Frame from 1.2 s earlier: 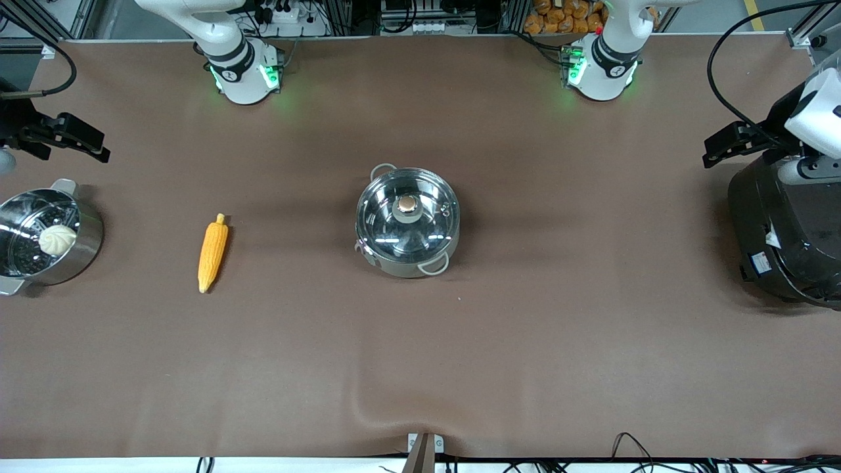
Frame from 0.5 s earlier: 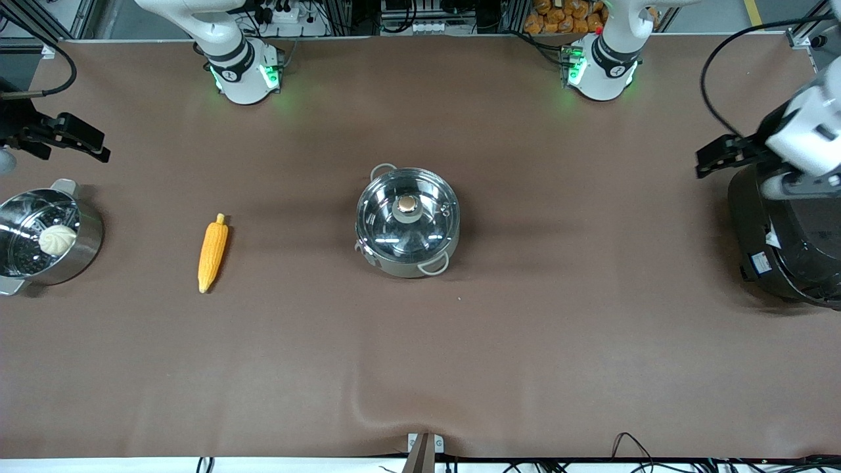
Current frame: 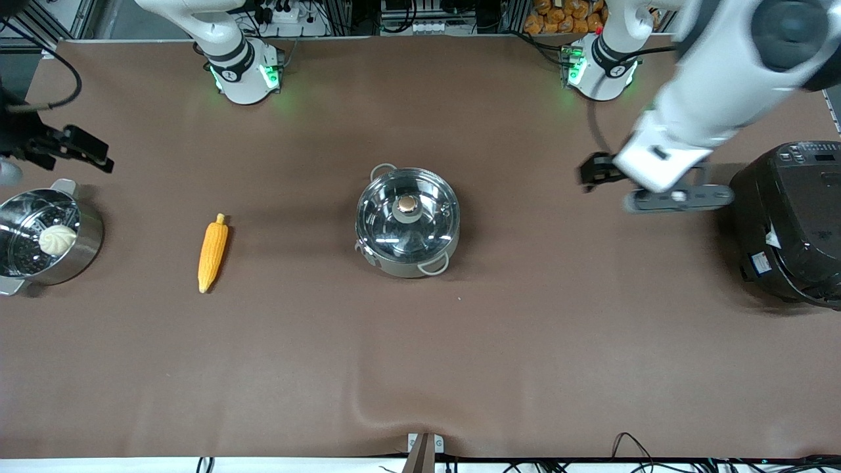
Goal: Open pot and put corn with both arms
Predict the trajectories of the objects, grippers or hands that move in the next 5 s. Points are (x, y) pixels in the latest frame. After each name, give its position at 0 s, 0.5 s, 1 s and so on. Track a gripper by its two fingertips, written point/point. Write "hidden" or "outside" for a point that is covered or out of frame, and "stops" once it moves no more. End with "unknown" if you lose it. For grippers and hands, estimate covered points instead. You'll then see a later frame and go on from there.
yellow corn cob: (213, 252) (213, 252) (213, 252) (213, 252) (213, 252) (213, 252) (213, 253) (206, 254) (210, 250) (274, 229) (337, 207)
glass pot lid with knob: (407, 214) (407, 214) (407, 214) (407, 214) (407, 214) (407, 214) (407, 214) (441, 207) (499, 201) (556, 211) (612, 222)
robot's left gripper: (591, 185)/(643, 182) (463, 207)/(508, 195) (405, 209)/(442, 193) (396, 207)/(432, 191) (394, 210)/(425, 195) (397, 208)/(417, 198) (397, 208)/(416, 199) (405, 198)/(424, 188) (511, 196)/(532, 183) (631, 212)/(653, 204) (627, 217)/(645, 212)
robot's right gripper: (56, 165)/(110, 168) (100, 230)/(144, 233) (153, 256)/(190, 257) (175, 255)/(210, 256) (189, 254)/(222, 255) (192, 254)/(225, 255) (202, 254)/(222, 255) (205, 258)/(218, 258) (188, 253)/(203, 253) (245, 214)/(262, 216) (324, 201)/(340, 204)

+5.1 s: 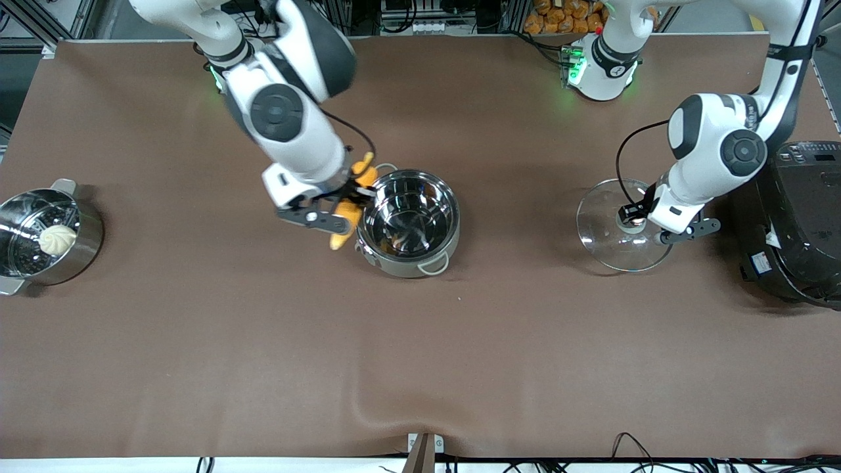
yellow corn cob: (352, 202) (373, 208) (394, 213) (408, 220) stops
robot's left gripper: (626, 218)/(644, 213) (620, 226)/(637, 222) (623, 237)/(654, 228) (655, 228)/(691, 218) (686, 196)/(730, 184) (689, 177)/(737, 166) (714, 148)/(770, 141) (724, 144)/(781, 136) (726, 149)/(781, 140) (723, 161)/(778, 153) (732, 165)/(787, 158)
robot's right gripper: (345, 201)/(360, 204) (389, 209)/(403, 213) (398, 216)/(412, 219) (391, 212)/(419, 220) (369, 212)/(406, 225) (210, 184)/(256, 195) (76, 186)/(126, 191) (32, 191)/(82, 194) (34, 188)/(84, 190) (67, 188)/(118, 190) (66, 180)/(117, 183)

